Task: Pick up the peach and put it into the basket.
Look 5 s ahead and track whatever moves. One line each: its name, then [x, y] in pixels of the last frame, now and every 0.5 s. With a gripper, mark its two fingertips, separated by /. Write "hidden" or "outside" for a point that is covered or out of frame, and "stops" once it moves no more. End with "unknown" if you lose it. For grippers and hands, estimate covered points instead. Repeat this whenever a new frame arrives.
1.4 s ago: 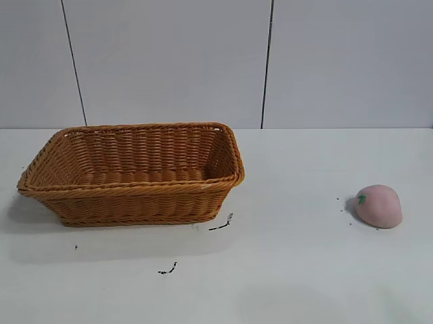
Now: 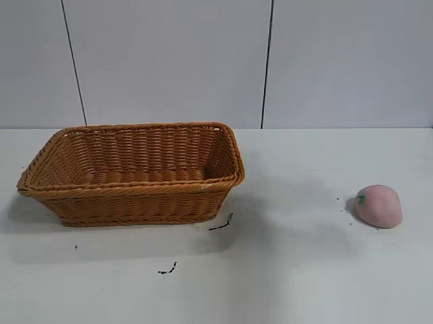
pink peach: [379, 206] [379, 206] [379, 206] [379, 204] [393, 153] [389, 100] [301, 52] [165, 94] [156, 167] [160, 174] [161, 175]
black robot gripper: outside [359, 163]/[430, 166] [351, 186]/[419, 189] [348, 207]/[411, 208] [373, 157]/[414, 154] [379, 103]/[402, 98] [292, 56]/[310, 49] [158, 100]/[172, 90] [146, 167]/[165, 155] [129, 132]/[181, 119] [238, 85]/[295, 80]

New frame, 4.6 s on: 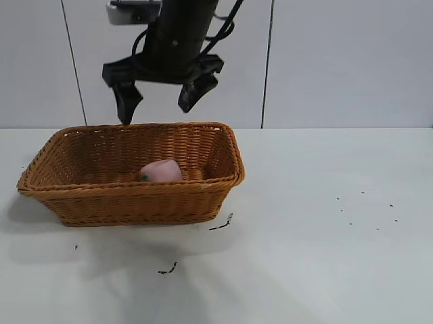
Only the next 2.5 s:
black robot gripper: [126, 125]/[185, 112] [266, 76]/[322, 72] [342, 65]/[403, 67] [350, 34]/[417, 39] outside outside

